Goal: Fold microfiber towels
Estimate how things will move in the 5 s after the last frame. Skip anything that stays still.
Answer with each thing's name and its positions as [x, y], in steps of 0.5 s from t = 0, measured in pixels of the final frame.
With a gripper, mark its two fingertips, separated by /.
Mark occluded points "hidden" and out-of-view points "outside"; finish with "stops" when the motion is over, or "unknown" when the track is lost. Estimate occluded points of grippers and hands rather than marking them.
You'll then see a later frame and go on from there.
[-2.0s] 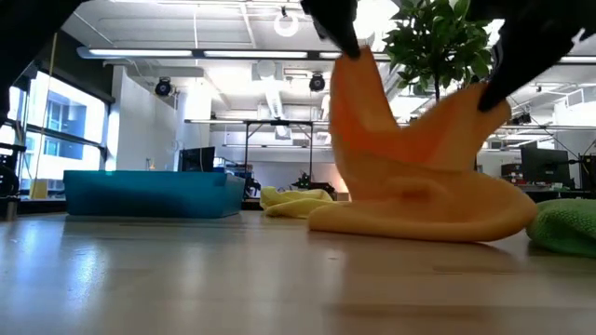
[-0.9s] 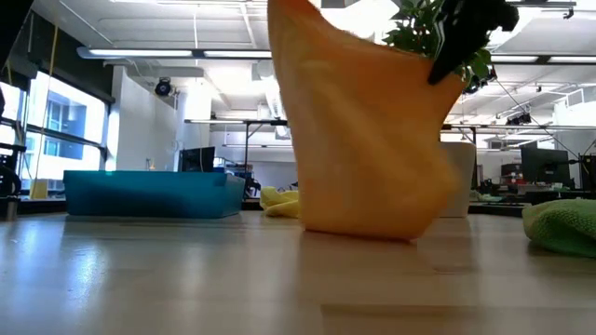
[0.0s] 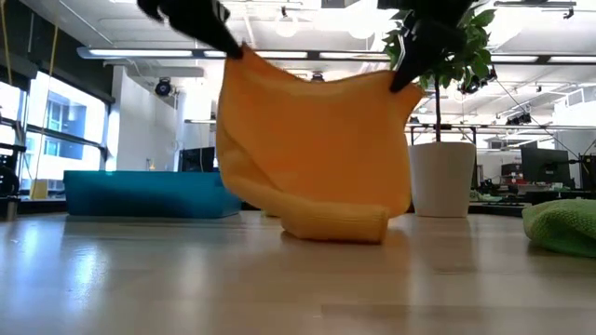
orange microfiber towel: [317, 149] [333, 140] [336, 133] [339, 127] [333, 114] [315, 110] [317, 133] [326, 129] [317, 163] [310, 206] [303, 211]
robot's left gripper: [244, 60]/[244, 60] [272, 36]/[272, 36] [271, 1]/[271, 1] [268, 31]/[268, 31] [266, 11]/[266, 11] [240, 33]/[240, 33] [180, 54]/[180, 54] [102, 34]/[102, 34] [170, 144]/[170, 144] [194, 178]/[194, 178] [193, 203]/[193, 203]
robot's right gripper: [391, 91]/[391, 91] [383, 58]/[383, 58] [386, 34]/[386, 34] [386, 26]/[386, 26] [391, 32]/[391, 32] [381, 28]/[381, 28] [447, 118]/[447, 118] [518, 77]/[518, 77] [431, 121]/[431, 121] [406, 181]/[406, 181] [382, 188]/[382, 188]

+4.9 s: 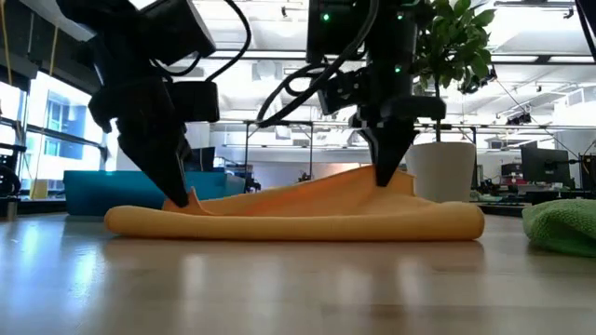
orange microfiber towel: [303, 210] [305, 213] [302, 217] [294, 218] [289, 218] [288, 218] [286, 217] [280, 214] [278, 213] stops
robot's left gripper: [190, 202]/[190, 202] [201, 200]/[201, 200] [207, 197]/[207, 197] [220, 187]/[220, 187] [209, 190]/[209, 190] [208, 190]/[208, 190] [210, 188]/[210, 188] [210, 174]/[210, 174] [204, 177]/[204, 177] stops
robot's right gripper: [381, 187]/[381, 187] [379, 187]/[379, 187] [389, 186]/[382, 181] [393, 180]/[387, 173] [400, 211]/[393, 203] [397, 224]/[391, 216] [392, 206]/[391, 206] [401, 211]/[398, 208] [388, 211]/[385, 207] [387, 217]/[386, 216] [391, 207]/[390, 207]

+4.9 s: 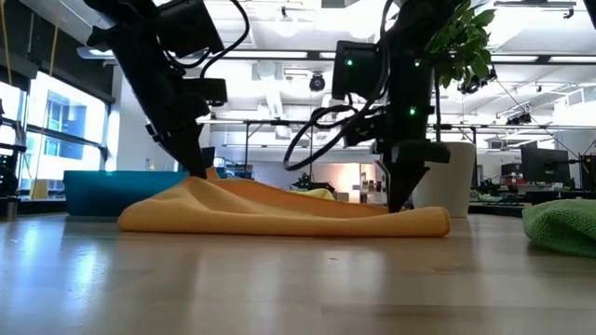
orange microfiber towel: [275, 211] [274, 212] [272, 214] [272, 215] [279, 216] [348, 218] [348, 218] [363, 218] [365, 218] [367, 218] [376, 216]
robot's left gripper: [205, 176]/[205, 176] [207, 174]/[207, 174] [201, 175]/[202, 176] [211, 166]/[212, 162] [201, 165]/[199, 160] [207, 162]/[205, 158] [217, 157]/[215, 154] [223, 157]/[222, 154] [226, 158]/[225, 156] stops
robot's right gripper: [392, 213]/[392, 212] [385, 199]/[385, 199] [378, 198]/[376, 194] [365, 200]/[363, 199] [393, 236]/[389, 232] [426, 183]/[421, 182] [430, 209]/[440, 215] [448, 217]/[464, 225] [448, 203]/[466, 209] [433, 224]/[452, 230] [439, 233]/[442, 233]

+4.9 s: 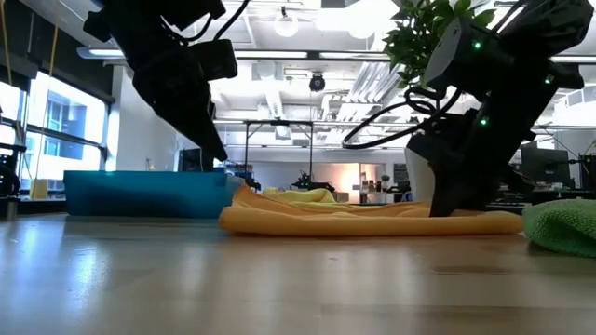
orange microfiber towel: [369, 219] [407, 207] [445, 196] [451, 190] [411, 185] [386, 185] [369, 190] [352, 195] [345, 202] [346, 211] [346, 211]
robot's left gripper: [227, 157]/[226, 156] [227, 157]/[226, 156] [227, 157]/[226, 156] [226, 158]/[225, 157] [220, 157]/[217, 156] [219, 156]/[216, 156] [216, 159]/[212, 158] [213, 160]/[210, 160] [211, 158]/[207, 158] [209, 159]/[204, 159] [229, 146]/[226, 144]
robot's right gripper: [437, 233]/[445, 234] [467, 225]/[467, 225] [485, 184]/[485, 184] [439, 155]/[439, 155] [380, 167]/[380, 167] [382, 140]/[382, 140] [341, 167]/[341, 167] [311, 171]/[324, 173] [324, 111]/[333, 112] [411, 131]/[410, 124] [369, 139]/[376, 145]

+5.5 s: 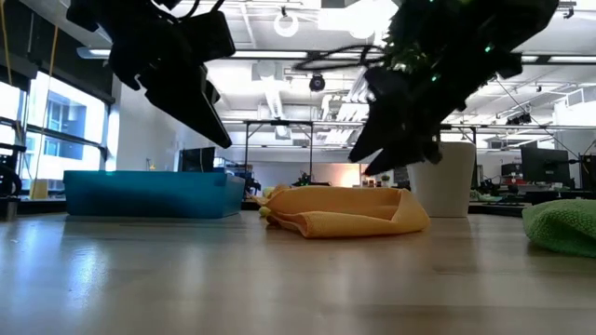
robot's left gripper: [232, 145]/[229, 143] [231, 145]/[228, 143] [229, 147]/[226, 145] [229, 147]/[226, 145] [235, 142]/[232, 140] [281, 102]/[278, 97] [303, 106]/[303, 99] [313, 86]/[314, 76] [318, 91]/[320, 81] [382, 130]/[386, 125] [365, 211]/[367, 213]
robot's right gripper: [350, 161]/[364, 174] [332, 176]/[347, 189] [347, 153]/[358, 185] [357, 145]/[364, 176] [402, 170]/[383, 172] [487, 177]/[460, 175] [481, 165]/[465, 155] [482, 172]/[470, 171] [465, 140]/[457, 148] [462, 143]/[455, 150] [464, 150]/[458, 155]

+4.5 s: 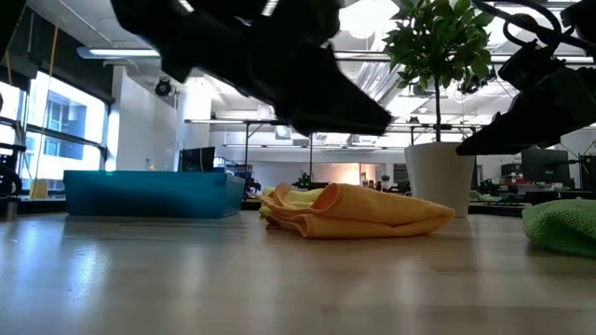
orange microfiber towel: [352, 213] [345, 216] [329, 218] [299, 213] [292, 213] [292, 213] [296, 213] [316, 192] [289, 179] [248, 170] [207, 161]
robot's left gripper: [382, 130]/[386, 125] [365, 211]/[367, 213] [311, 239]/[308, 245] [306, 189]/[303, 191] [315, 199]/[312, 209] [299, 212]/[294, 225] [299, 229]/[298, 233] [325, 180]/[325, 180] [340, 112]/[340, 111] [253, 117]/[253, 117] [180, 133]/[180, 133]
robot's right gripper: [462, 143]/[455, 150] [464, 150]/[458, 155] [464, 150]/[458, 155] [466, 153]/[459, 157] [466, 154]/[459, 158] [466, 154]/[459, 158] [467, 156]/[460, 159] stops

